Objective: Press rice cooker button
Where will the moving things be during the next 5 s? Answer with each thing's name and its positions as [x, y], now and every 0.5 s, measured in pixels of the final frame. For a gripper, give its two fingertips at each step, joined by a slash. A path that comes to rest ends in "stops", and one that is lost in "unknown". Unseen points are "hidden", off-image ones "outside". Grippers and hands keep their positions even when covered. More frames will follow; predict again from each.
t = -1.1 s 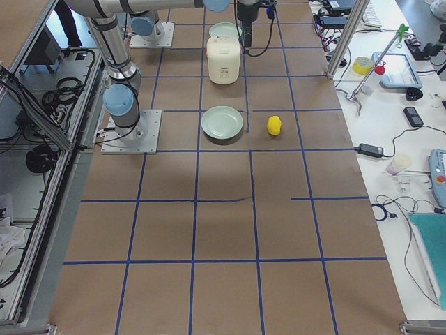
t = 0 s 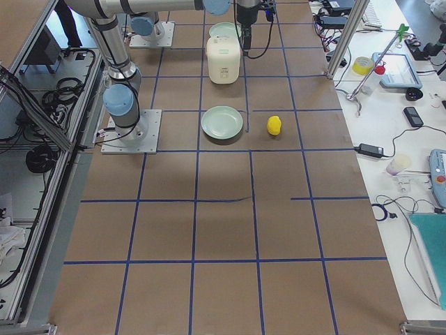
robot's right gripper: [244, 44]/[245, 55] [244, 44]/[245, 55] [240, 43]/[240, 52] [230, 45]/[230, 47] [229, 48]/[229, 49] [226, 49]/[227, 51] stops

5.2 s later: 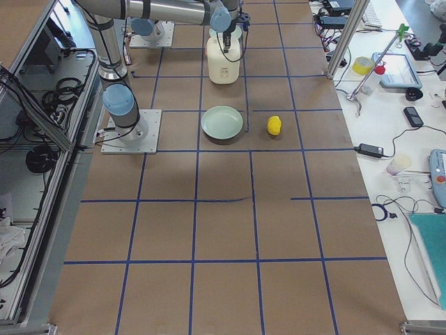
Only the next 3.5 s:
cream rice cooker lid: [224, 47] [224, 47] [224, 46] [224, 40] [223, 34] [223, 27] stops
robot's right gripper: [225, 51]/[225, 53] [225, 52]/[225, 53] [226, 50]/[226, 52] [232, 41]/[232, 48] [244, 40]/[244, 51] [253, 43]/[254, 56] stops

